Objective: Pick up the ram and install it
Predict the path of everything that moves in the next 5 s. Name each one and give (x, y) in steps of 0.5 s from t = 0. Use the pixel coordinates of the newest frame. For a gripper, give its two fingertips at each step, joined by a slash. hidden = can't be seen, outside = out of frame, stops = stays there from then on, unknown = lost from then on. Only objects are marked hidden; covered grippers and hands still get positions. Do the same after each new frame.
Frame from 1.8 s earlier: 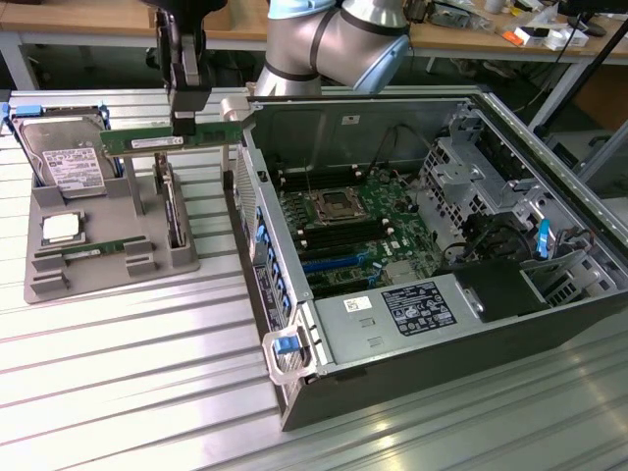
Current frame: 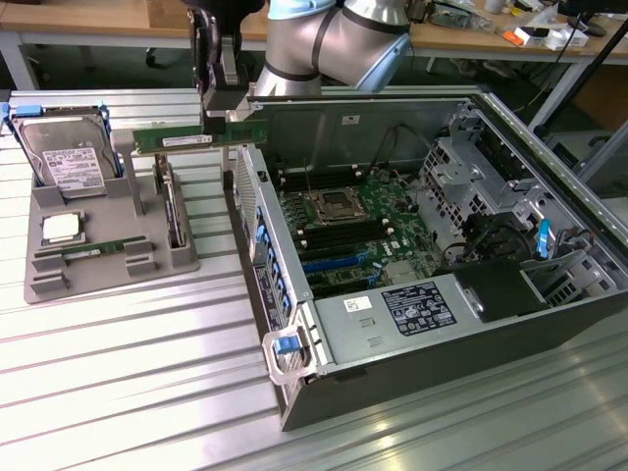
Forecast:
green RAM stick: (202, 137) (211, 137) (220, 136) (230, 136) (239, 135) (247, 134) (253, 134) (260, 134) (267, 133) (270, 133) (279, 133)
gripper: (212, 127)/(213, 129) (220, 127)/(220, 128) (231, 126)/(232, 128) (241, 126)/(242, 127) (249, 126)/(249, 127) (256, 125)/(257, 127) (264, 125)/(265, 126) (269, 125)/(270, 126) (275, 124)/(276, 126) (280, 124)/(280, 125) (287, 124)/(287, 125)

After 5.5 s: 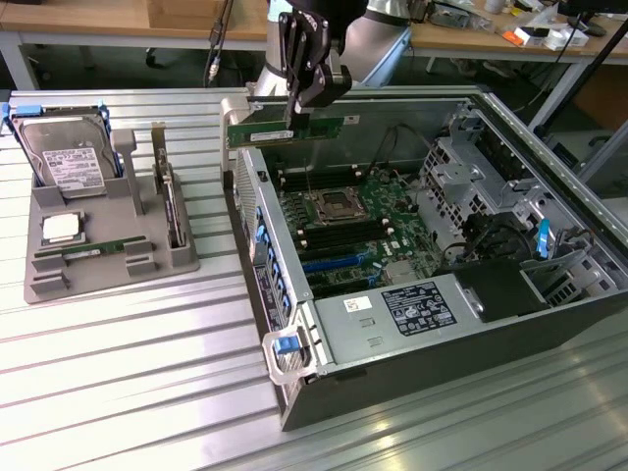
green RAM stick: (286, 132) (294, 132) (302, 132) (310, 132) (318, 132) (325, 132) (330, 132) (337, 131) (343, 131) (348, 131) (354, 130)
gripper: (294, 124)/(295, 125) (300, 123)/(301, 124) (309, 123)/(309, 124) (319, 122)/(320, 124) (325, 122)/(326, 123) (334, 122)/(334, 123) (339, 122)/(340, 123) (345, 121)/(346, 122) (351, 121)/(352, 122) (356, 121)/(357, 122) (362, 120)/(363, 122)

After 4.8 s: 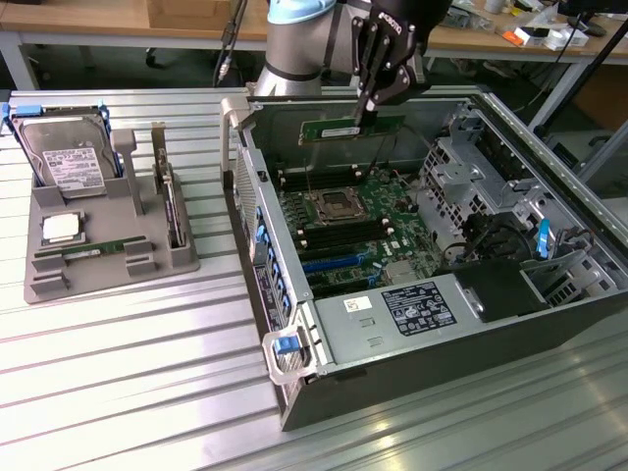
green RAM stick: (352, 131) (356, 130) (362, 129) (369, 129) (380, 128) (391, 127) (403, 127) (414, 126) (424, 125) (432, 125) (432, 125)
gripper: (361, 120)/(361, 122) (365, 120)/(366, 121) (370, 120)/(371, 121) (378, 120)/(379, 121) (386, 119)/(387, 121) (397, 119)/(398, 120) (412, 118)/(412, 119) (422, 118)/(423, 119) (435, 117)/(436, 118) stops

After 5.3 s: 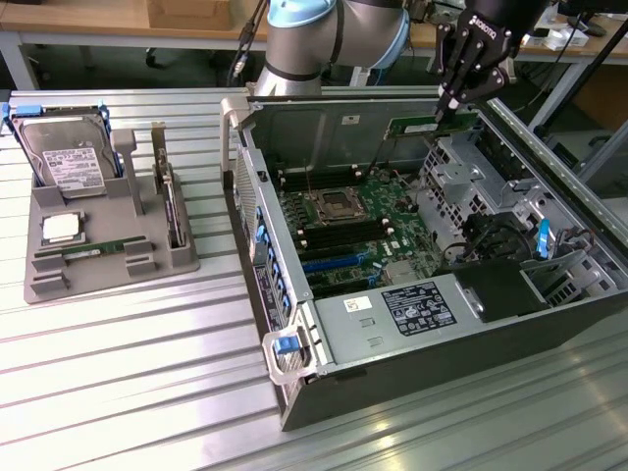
green RAM stick: (432, 125) (429, 129) (426, 134) (423, 139) (421, 143) (420, 145) (419, 147) (417, 150) (416, 152) stops
gripper: (439, 117)/(440, 119) (435, 123)/(436, 124) (433, 128)/(434, 129) (430, 132)/(431, 133) (429, 136)/(430, 137) (428, 138)/(429, 139) (427, 140)/(428, 141) (426, 142)/(426, 143) (424, 145)/(425, 146) stops

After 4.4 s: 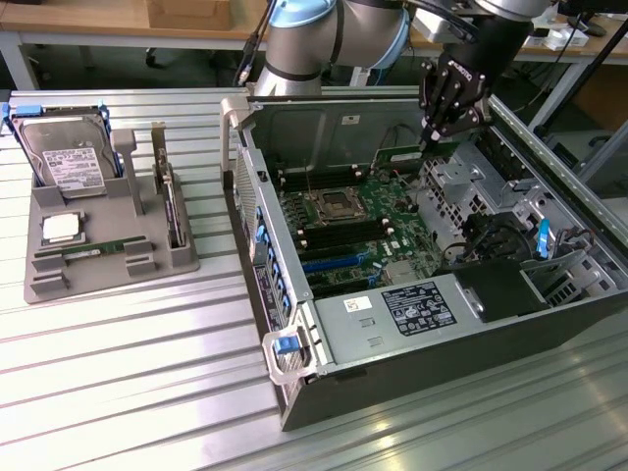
green RAM stick: (415, 154) (414, 155) (413, 156) (412, 158) (411, 160) (411, 161) (410, 163) (409, 165) stops
gripper: (424, 146)/(424, 148) (423, 148)/(424, 149) (422, 149)/(423, 150) (422, 150)/(423, 151) (421, 152)/(421, 153) (419, 155)/(419, 156) (418, 156)/(418, 157) (417, 157)/(417, 158) (416, 159)/(417, 160) stops

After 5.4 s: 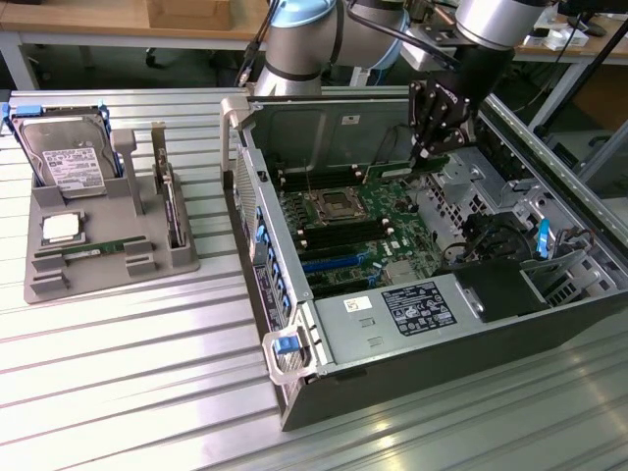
green RAM stick: (406, 170) (405, 172) (405, 174) (403, 177) (403, 178) (402, 179) (401, 180) stops
gripper: (414, 163)/(414, 164) (413, 165)/(413, 166) (411, 167)/(412, 168) (410, 169)/(411, 171) (409, 171)/(410, 172) (409, 172)/(410, 173) (408, 173)/(409, 174) stops

